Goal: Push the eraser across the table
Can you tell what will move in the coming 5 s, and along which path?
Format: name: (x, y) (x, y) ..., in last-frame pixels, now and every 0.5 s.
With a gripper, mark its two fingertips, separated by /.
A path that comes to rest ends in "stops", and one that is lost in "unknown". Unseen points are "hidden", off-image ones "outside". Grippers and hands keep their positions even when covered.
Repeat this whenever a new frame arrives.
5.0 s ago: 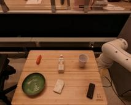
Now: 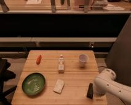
robot's right gripper: (95, 96)/(95, 95) (92, 97)/(92, 96) (93, 99)/(92, 97) (92, 100)/(91, 98) (90, 100)/(90, 99) (89, 101)/(88, 100) (87, 103)/(87, 101) (84, 104)/(84, 103) (86, 103)/(86, 102) (95, 95)/(95, 94) (106, 91)/(105, 88)

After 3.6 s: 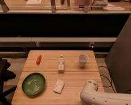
robot's right gripper: outside/(83, 104) (88, 101)/(87, 100) (98, 94)/(98, 92) (107, 91)/(106, 88) (104, 93)/(103, 91) (101, 96)/(100, 93) (98, 96)/(98, 95) (94, 97)/(93, 96) (89, 98)/(89, 97) (89, 98)/(88, 97) (94, 92)/(94, 91)

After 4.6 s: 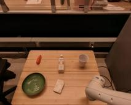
robot's right gripper: (89, 97)/(89, 96) (95, 91)/(94, 91) (93, 90)/(93, 89) (93, 90)/(92, 89) (92, 90)/(92, 89) (92, 91)/(92, 90) (92, 91)/(92, 90) (92, 92)/(92, 91) (92, 92)/(91, 91) stops

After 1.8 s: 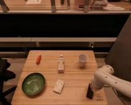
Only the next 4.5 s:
black eraser: (91, 91) (90, 91) (90, 91) (90, 92) (89, 92) (89, 92) (89, 92) (88, 93) stops
robot's right gripper: (93, 90)/(92, 89) (92, 90)/(92, 89) (92, 91)/(92, 90) (92, 92)/(92, 91) (92, 92)/(91, 91) (92, 92)/(91, 92) (91, 93)/(91, 92) (91, 93)/(90, 92) (90, 93)/(90, 92) (86, 87)/(85, 86)

